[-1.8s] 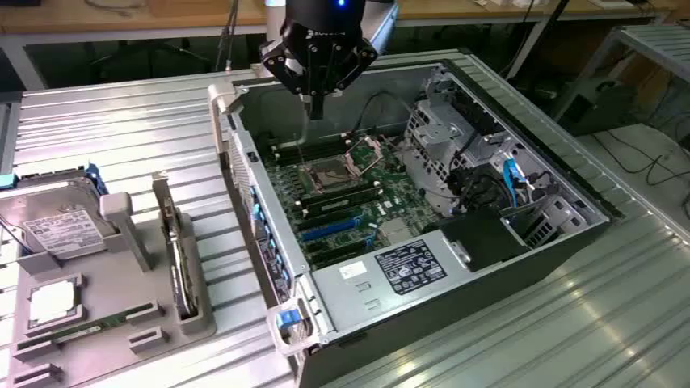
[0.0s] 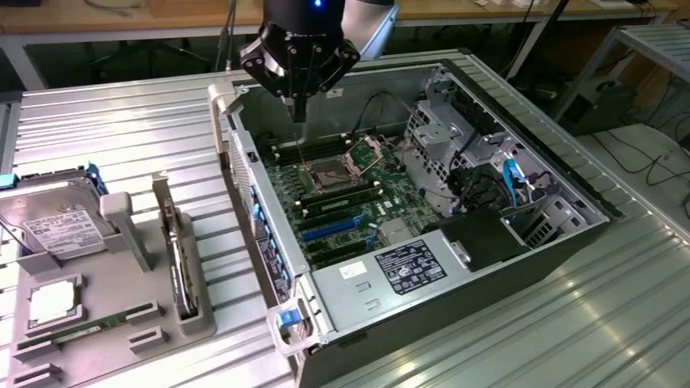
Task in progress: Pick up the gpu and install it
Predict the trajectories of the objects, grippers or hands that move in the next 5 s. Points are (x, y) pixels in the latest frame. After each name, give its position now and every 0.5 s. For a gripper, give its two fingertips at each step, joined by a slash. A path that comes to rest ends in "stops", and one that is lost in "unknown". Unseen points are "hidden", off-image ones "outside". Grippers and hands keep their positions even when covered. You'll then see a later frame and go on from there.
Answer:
gripper: (298, 117)/(297, 117) (295, 118)/(294, 118) (289, 119)/(289, 119) (285, 119)/(285, 119) (281, 120)/(280, 120) (276, 121)/(275, 121) (270, 122)/(269, 122) (266, 122)/(266, 122) (263, 123)/(263, 123) (262, 126)/(262, 126) (261, 131)/(260, 131)

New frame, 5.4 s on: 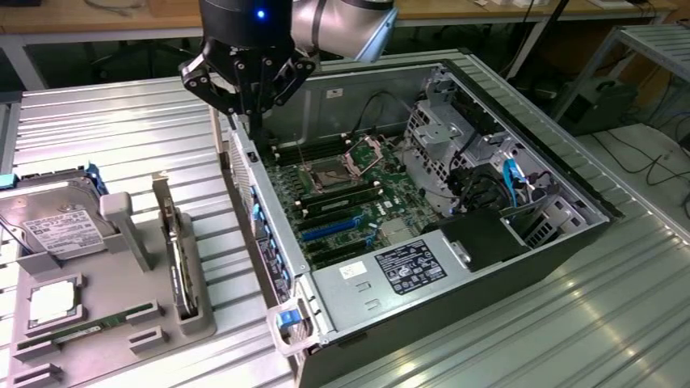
gripper: (256, 133)/(255, 133) (247, 136)/(247, 136) (238, 139)/(237, 139) (227, 142)/(226, 143) (215, 147)/(215, 147) (204, 151)/(204, 151) (196, 157)/(195, 157) (186, 165)/(185, 165) (169, 173)/(168, 173) (158, 183)/(157, 183) (149, 188)/(148, 188)

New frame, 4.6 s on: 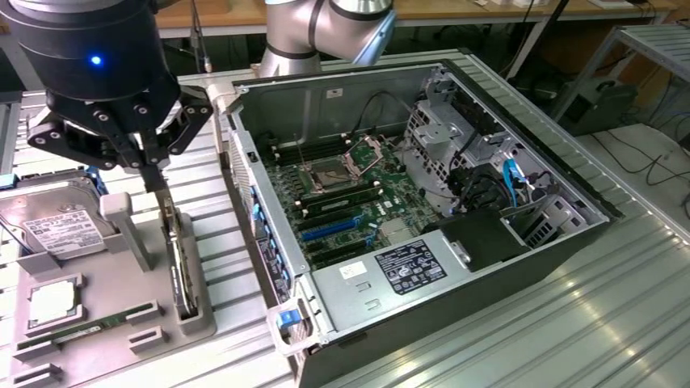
gripper: (156, 184)/(155, 184) (146, 189)/(145, 189) (139, 191)/(138, 191) (139, 191)/(138, 191) (139, 191)/(138, 191) (145, 190)/(132, 193) (157, 186)/(119, 196) (160, 185)/(115, 196) (161, 183)/(115, 195) (165, 187)/(121, 198) (166, 191)/(123, 202)

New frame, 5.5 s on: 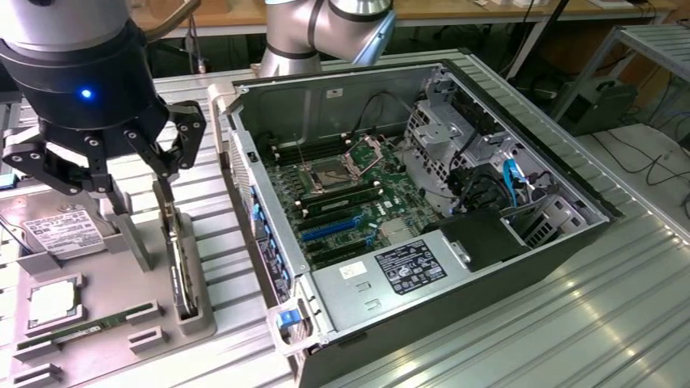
gripper: (167, 196)/(124, 207) (168, 201)/(126, 212) (170, 206)/(128, 217) (170, 211)/(129, 222) (174, 213)/(134, 224) (178, 216)/(138, 227) (179, 217)/(140, 228) (181, 218)/(142, 229) (182, 222)/(144, 232) stops

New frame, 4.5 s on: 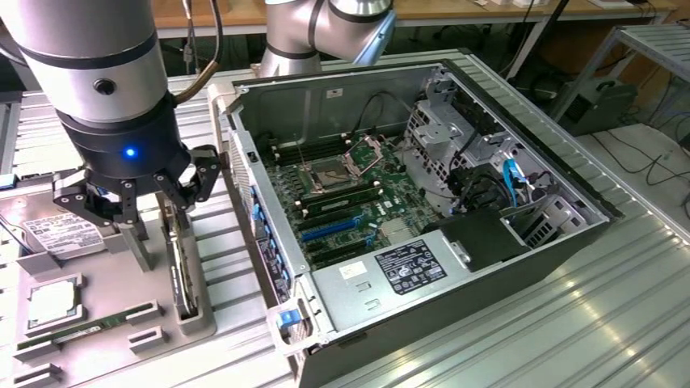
gripper: (183, 224)/(146, 235) (184, 226)/(146, 237) (184, 228)/(147, 239) (185, 229)/(148, 240) (186, 232)/(149, 243) (187, 236)/(150, 247) (188, 240)/(152, 250) (189, 243)/(153, 254) (190, 248)/(155, 259) (191, 251)/(156, 262) (193, 255)/(158, 266)

